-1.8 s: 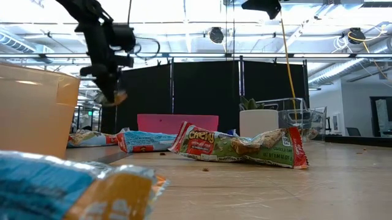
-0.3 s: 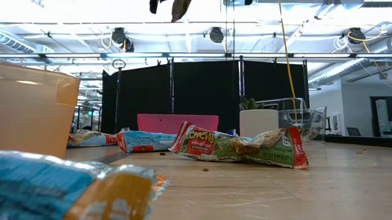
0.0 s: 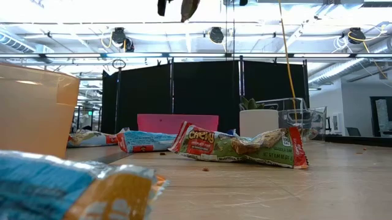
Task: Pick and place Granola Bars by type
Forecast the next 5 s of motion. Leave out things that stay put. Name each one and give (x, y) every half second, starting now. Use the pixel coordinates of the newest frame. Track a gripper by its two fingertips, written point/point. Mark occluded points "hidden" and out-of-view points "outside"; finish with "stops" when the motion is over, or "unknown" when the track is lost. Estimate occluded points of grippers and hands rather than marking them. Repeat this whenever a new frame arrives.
tan and brown granola bar: (190, 1) (194, 1) (194, 1) (196, 2) (199, 2) (199, 3) (200, 3) (202, 4) (209, 7) (232, 13) (249, 26)
robot's left gripper: outside outside outside outside outside outside outside outside outside (195, 2)/outside (172, 1)/outside
robot's right gripper: outside outside outside outside outside outside outside outside outside outside (248, 10)/(248, 11)

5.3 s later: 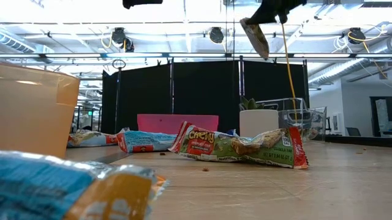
tan and brown granola bar: (255, 38) (265, 63) (273, 86) (274, 103) (280, 120) (282, 126) stops
robot's right gripper: (250, 25)/(250, 26) (257, 57)/(257, 57) (259, 79)/(260, 79) (259, 96)/(260, 96) (268, 118)/(269, 118) (268, 123)/(269, 123) (270, 125)/(270, 125) (268, 125)/(270, 125) (267, 124)/(270, 124) (259, 83)/(262, 85) (257, 27)/(258, 32)

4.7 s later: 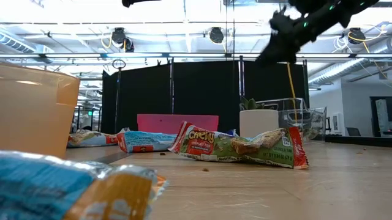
robot's left gripper: outside outside outside (139, 19)/outside (134, 37)/(136, 20) (121, 56)/(122, 40) (112, 58)/(102, 38) (106, 60)/(93, 41) (100, 63)/(85, 45) stops
robot's right gripper: (258, 61)/(260, 64) (259, 23)/(260, 28) (259, 24)/(260, 29) (266, 46)/(266, 50) (276, 53)/(275, 59) (276, 52)/(275, 58) (276, 52)/(275, 58) (274, 45)/(273, 51) (274, 43)/(272, 48) (271, 30)/(266, 40) outside/(240, 8)

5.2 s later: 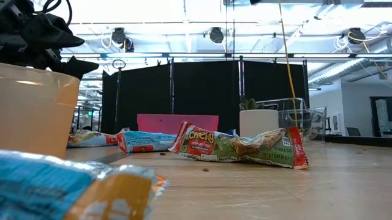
robot's right gripper: outside (255, 10)/(237, 12) (270, 28)/(245, 23) (250, 69)/(227, 59) (258, 104)/(236, 89) (263, 131)/(240, 114) (254, 139)/(231, 120) (250, 156)/(227, 137) (236, 152)/(214, 133) (227, 153)/(206, 134) (218, 145)/(215, 143)

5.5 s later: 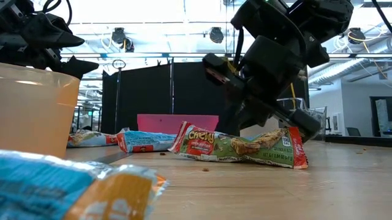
granola bar with dark blue end: hidden hidden hidden (207, 19) (200, 45) (194, 72) (187, 96) (180, 112) (180, 124) hidden hidden
robot's right gripper: (215, 143)/(215, 143) (216, 99)/(216, 99) (215, 33)/(215, 33) outside (200, 7)/(200, 7) (188, 54)/(188, 54) (179, 88)/(179, 88) (176, 111)/(176, 111) (178, 129)/(178, 129) (174, 131)/(174, 130) (174, 131)/(174, 127)

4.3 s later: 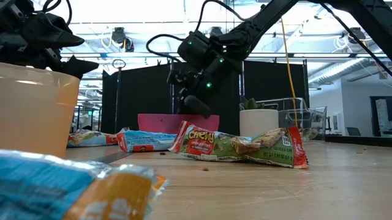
robot's right gripper: (175, 131)/(175, 131) (174, 132)/(174, 129) (176, 105)/(176, 102) (196, 45)/(197, 46) (247, 50)/(245, 52) (306, 62)/(294, 66) (349, 62)/(329, 68) (376, 58)/(350, 64) (341, 73)/(326, 76) (322, 70)/(315, 71) (319, 61)/(314, 64)

